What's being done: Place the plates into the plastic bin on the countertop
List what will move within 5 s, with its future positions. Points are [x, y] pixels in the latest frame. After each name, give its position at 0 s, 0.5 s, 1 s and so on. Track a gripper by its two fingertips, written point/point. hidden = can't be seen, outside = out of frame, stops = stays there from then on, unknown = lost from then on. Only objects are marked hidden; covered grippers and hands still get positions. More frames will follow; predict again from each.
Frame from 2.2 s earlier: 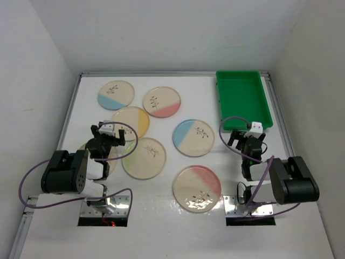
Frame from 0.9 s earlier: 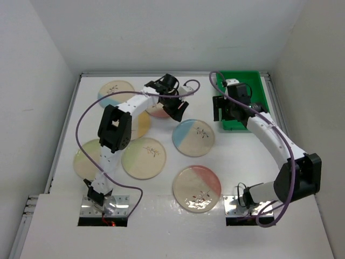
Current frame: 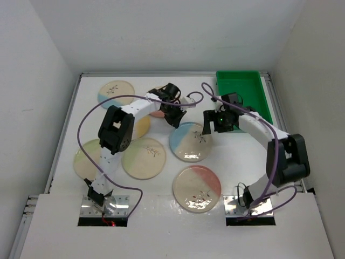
blue and cream plate: [190, 142] [182, 139] [183, 128] [225, 85] [237, 95] [241, 105] stops
pink and cream plate: [162, 101] [162, 101] [162, 101] [162, 101] [162, 101] [163, 103] [166, 106] [173, 110] [172, 115] [203, 98] [236, 93]
robot's left gripper: [178, 127]/[178, 127] [179, 119]/[179, 119] [178, 114]/[179, 114] [144, 79]/[154, 85] [143, 87]/[153, 91] [145, 95]/[152, 97] [152, 97]/[152, 97] [169, 88]/[169, 88] [166, 98]/[166, 98] [152, 87]/[159, 93] [125, 88]/[134, 93]
robot's right gripper: [203, 133]/[218, 131] [192, 135]/[199, 134] [196, 133]/[196, 133] [235, 93]/[236, 93] [250, 109]/[250, 111] [247, 107]/[252, 116] [209, 94]/[224, 97] [188, 111]/[200, 113] [183, 117]/[185, 117] [203, 96]/[204, 97] [249, 109]/[249, 110]

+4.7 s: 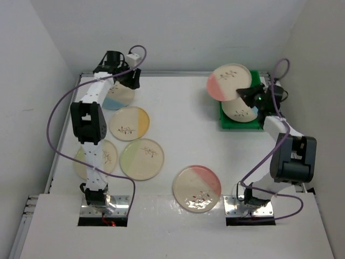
pink and cream plate: [229, 82] [242, 103] stops
yellow and cream plate: [129, 124] [129, 124] [129, 124] [130, 124] [137, 124] [156, 122] [154, 124] [187, 92] [229, 99] [243, 104] [242, 105]
green and cream plate: [142, 159] [142, 159] [142, 159] [142, 159] [143, 161] [143, 163] [142, 165] [141, 166] stops
robot's left gripper: [133, 82]/[141, 87] [120, 101]/[131, 105] [104, 108]/[117, 111] [110, 117]/[116, 118] [123, 116]/[123, 116] [145, 106]/[145, 106] [144, 108]/[144, 108] [131, 97]/[138, 101] [146, 131]/[148, 137] [142, 137]/[144, 144] [139, 148]/[140, 151]
robot's right gripper: [237, 90]/[238, 92] [248, 111]/[249, 113] [247, 110]/[251, 118] [245, 111]/[254, 120] [197, 105]/[212, 105] [168, 114]/[179, 115] [169, 122]/[169, 122] [205, 92]/[206, 92] [249, 112]/[249, 113] [248, 112]/[250, 119] [246, 111]/[254, 121]

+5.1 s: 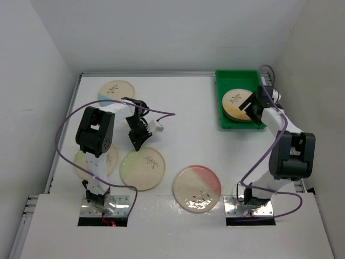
green and cream plate: [142, 168] [148, 160] [154, 144] [179, 128] [240, 94] [243, 101] [243, 104] stops
green and cream plate: [95, 160] [95, 160] [95, 160] [95, 160] [95, 160] [96, 160] [99, 159] [119, 149] [148, 136] [155, 129] [233, 90]
robot's left gripper: [138, 150]/[138, 151] [144, 134]/[144, 134] [148, 125]/[148, 125] [136, 110]/[141, 116] [93, 137]/[101, 141] [84, 146]/[94, 150] [86, 150]/[87, 150] [114, 129]/[114, 129] [135, 121]/[135, 121] [134, 115]/[135, 117] [106, 99]/[113, 100]
robot's right gripper: [242, 110]/[253, 119] [188, 114]/[201, 113] [164, 136]/[168, 136] [179, 117]/[180, 118] [249, 108]/[249, 110] [250, 109]/[251, 115] [248, 111]/[257, 121] [184, 108]/[199, 107] [152, 131]/[161, 130] [162, 127]/[163, 128] [242, 96]/[243, 98]

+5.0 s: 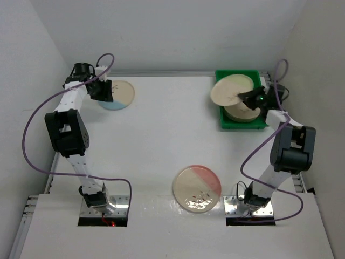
green and cream plate: [232, 90] [240, 99] [244, 102] stops
blue and cream plate: [116, 95] [116, 95] [116, 95] [117, 95] [123, 99] [138, 121] [145, 129] [153, 132] [175, 121] [241, 94] [244, 103]
robot's left gripper: [106, 99]/[114, 101] [101, 102]/[109, 103] [95, 102]/[104, 102] [92, 104]/[102, 103] [108, 100]/[108, 100] [127, 111]/[129, 112] [137, 117]/[137, 117] [146, 113]/[146, 113] [144, 103]/[149, 109] [148, 103]/[153, 109] [150, 106]/[155, 113]
robot's right gripper: [238, 95]/[239, 97] [249, 104]/[250, 109] [248, 110]/[256, 120] [246, 109]/[258, 116] [238, 103]/[251, 108] [230, 102]/[244, 106] [175, 116]/[187, 113] [165, 126]/[167, 126] [184, 109]/[185, 110] [253, 113]/[253, 114] [249, 108]/[255, 118]

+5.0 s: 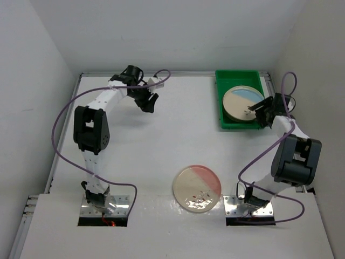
pink and cream plate: [197, 189] [197, 189] [197, 189] [193, 184] [184, 171] [180, 162] [177, 159] [200, 117] [239, 99] [243, 98] [245, 99]
robot's left gripper: [150, 105]/[154, 112] [167, 115]/[170, 123] [182, 161]/[181, 173] [186, 168]/[187, 170] [183, 159]/[183, 159] [173, 142]/[173, 142] [173, 134]/[173, 134] [151, 107]/[151, 107] [148, 113]/[148, 113] stops
robot's right gripper: [250, 109]/[255, 118] [251, 109]/[260, 118] [244, 114]/[257, 122] [243, 123]/[258, 130] [214, 143]/[229, 145] [191, 152]/[201, 154] [188, 152]/[189, 152] [212, 115]/[213, 116] [250, 104]/[251, 105] [254, 105]/[255, 107] [259, 105]/[259, 107]

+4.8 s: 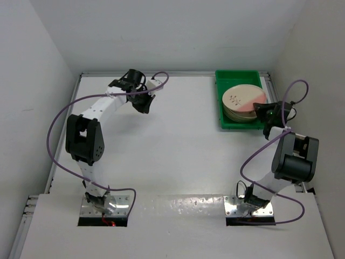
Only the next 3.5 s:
robot's left gripper: [148, 112]/[148, 112] [149, 114]/[149, 114] [149, 114]/[149, 114] [146, 114]/[146, 114] [143, 115]/[143, 115] [142, 115]/[142, 115] [136, 129]/[136, 129] [132, 141]/[132, 141]
robot's right gripper: [256, 104]/[256, 106] [257, 102]/[261, 113] [263, 113]/[268, 117] [262, 109]/[265, 111] [262, 111]/[262, 111] [260, 109]/[275, 119] [244, 144]/[258, 156] [236, 152]/[249, 164]

